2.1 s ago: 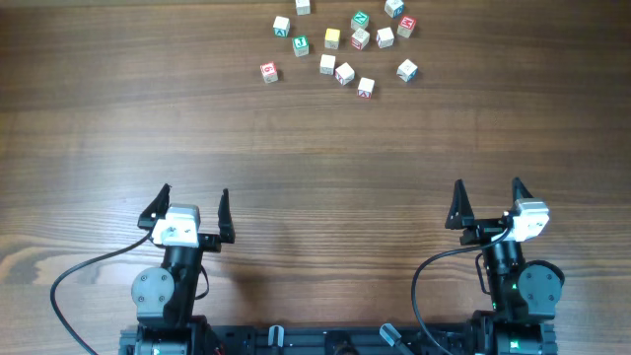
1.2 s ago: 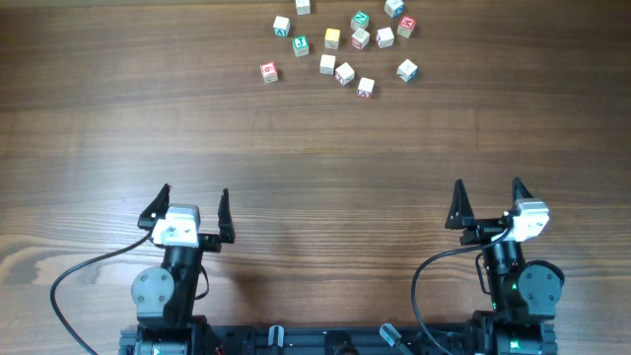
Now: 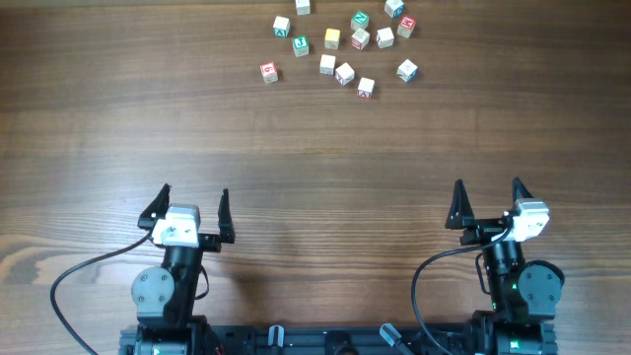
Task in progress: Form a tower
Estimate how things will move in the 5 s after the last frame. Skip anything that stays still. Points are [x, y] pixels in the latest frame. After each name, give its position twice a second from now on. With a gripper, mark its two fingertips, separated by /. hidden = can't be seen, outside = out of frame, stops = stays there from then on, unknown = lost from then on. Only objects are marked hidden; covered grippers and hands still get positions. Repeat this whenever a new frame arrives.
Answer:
robot's left gripper: [168, 186]/[223, 190] [174, 182]/[228, 190] [165, 133]/[223, 142] [156, 103]/[217, 113] [151, 46]/[216, 58] outside [247, 34]/[290, 30] [251, 84]/[290, 72] [267, 74]/[273, 72] [347, 116]/[355, 116] [395, 157]/[406, 157]

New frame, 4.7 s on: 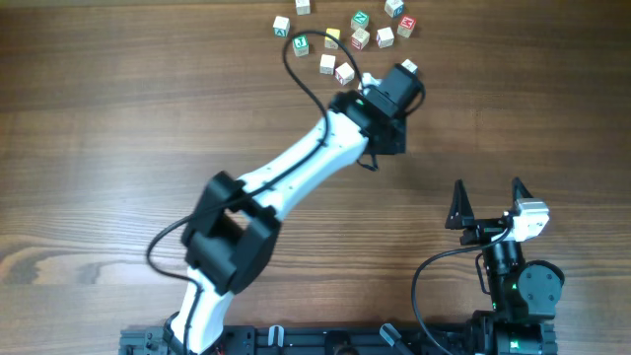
robot's left gripper: [381, 139]/[389, 140] [387, 158]/[414, 157] [204, 121]/[264, 107] [114, 171]/[182, 141] [109, 185]/[175, 152] stops
robot's right gripper: [459, 181]/[511, 179] [459, 181]/[511, 179] [459, 181]/[511, 179] [445, 148]/[490, 140] [426, 36]/[469, 34] [371, 38]/[409, 30] [367, 34]/[397, 27] [380, 38]/[390, 37] [452, 41]/[469, 39] [388, 142]/[400, 141] [398, 148]/[410, 148]

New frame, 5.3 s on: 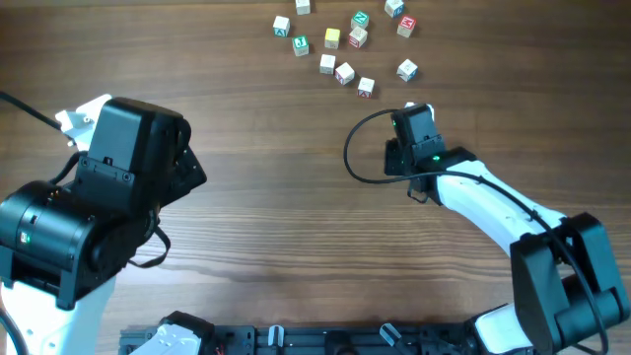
white block with red letter: [344, 73] [344, 73] [344, 73] [344, 73] [344, 73] [344, 73] [344, 73] [339, 73] [327, 73] [322, 77] [320, 80]
robot's left gripper: [109, 186]/[176, 153] [109, 186]/[176, 153] [109, 186]/[176, 153] [109, 186]/[176, 153] [110, 183]/[176, 150] [167, 100]/[230, 75] [281, 45]/[324, 43] [318, 57]/[354, 60] [309, 55]/[331, 54] [282, 59]/[321, 57] [295, 62]/[314, 61]
robot's right gripper: [399, 152]/[411, 152] [381, 154]/[425, 155] [391, 159]/[407, 158] [376, 143]/[424, 139] [398, 88]/[455, 90] [498, 76]/[559, 97] [495, 89]/[556, 108] [479, 95]/[536, 112] stops

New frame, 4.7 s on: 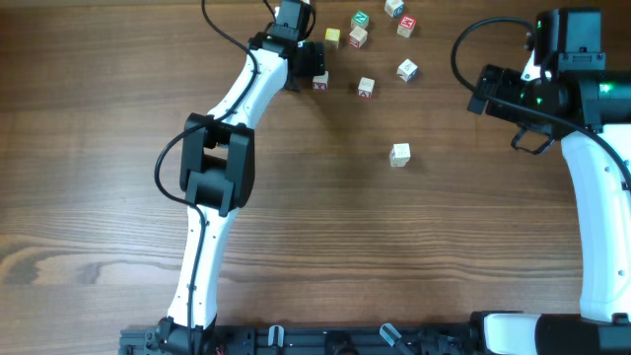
robot's left gripper: [282, 65]/[319, 63] [294, 72]/[309, 68] [277, 76]/[317, 67] [277, 77]/[305, 79] [288, 87]/[295, 88] [390, 99]/[400, 99] [399, 136]/[410, 135] [398, 146]/[410, 145] stops
robot's right gripper: [479, 95]/[535, 112] [475, 97]/[531, 113] [475, 99]/[530, 116] [473, 102]/[529, 118] [474, 100]/[529, 117] [548, 111]/[589, 150] [543, 109]/[582, 148] [543, 109]/[582, 148] [546, 109]/[587, 148] stops

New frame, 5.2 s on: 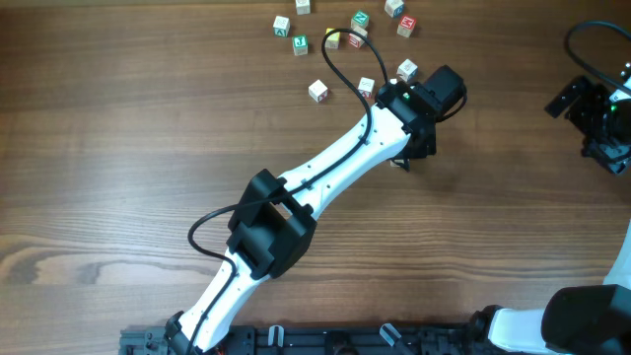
robot's left gripper: [400, 148]/[412, 148] [402, 155]/[413, 155] [397, 149]/[408, 150] [395, 148]/[410, 150] [392, 148]/[413, 150] [386, 143]/[432, 151] [386, 144]/[432, 154] [340, 78]/[404, 82] [98, 61]/[169, 25] [9, 120]/[67, 61] [34, 124]/[92, 71]
robot's right gripper: [548, 107]/[589, 146] [548, 107]/[589, 146] [548, 106]/[589, 145] [548, 106]/[589, 145] [548, 106]/[589, 145] [548, 108]/[588, 147] [547, 110]/[587, 149] [530, 106]/[569, 144] [384, 62]/[431, 83] [358, 49]/[408, 66] [380, 116]/[429, 125]

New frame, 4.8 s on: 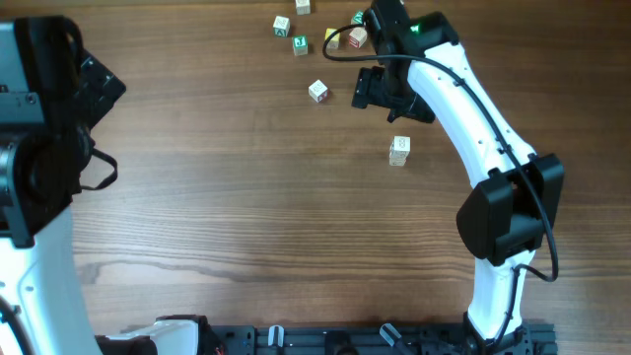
red number 6 block: [399, 157] [399, 157] [399, 157] [399, 157] [399, 157] [399, 157] [399, 157] [399, 158] [397, 159] [395, 158] [409, 148]
robot's left gripper: [23, 126]/[81, 70] [35, 125]/[93, 72] stops
robot's right gripper: [368, 106]/[417, 116] [377, 131]/[426, 134] [392, 105]/[445, 108] [377, 143]/[422, 146] [375, 147]/[419, 151] [374, 148]/[418, 153] [373, 146]/[417, 151] [375, 154]/[416, 158] [383, 157]/[411, 160] [391, 158]/[403, 159] [406, 144]/[419, 144]

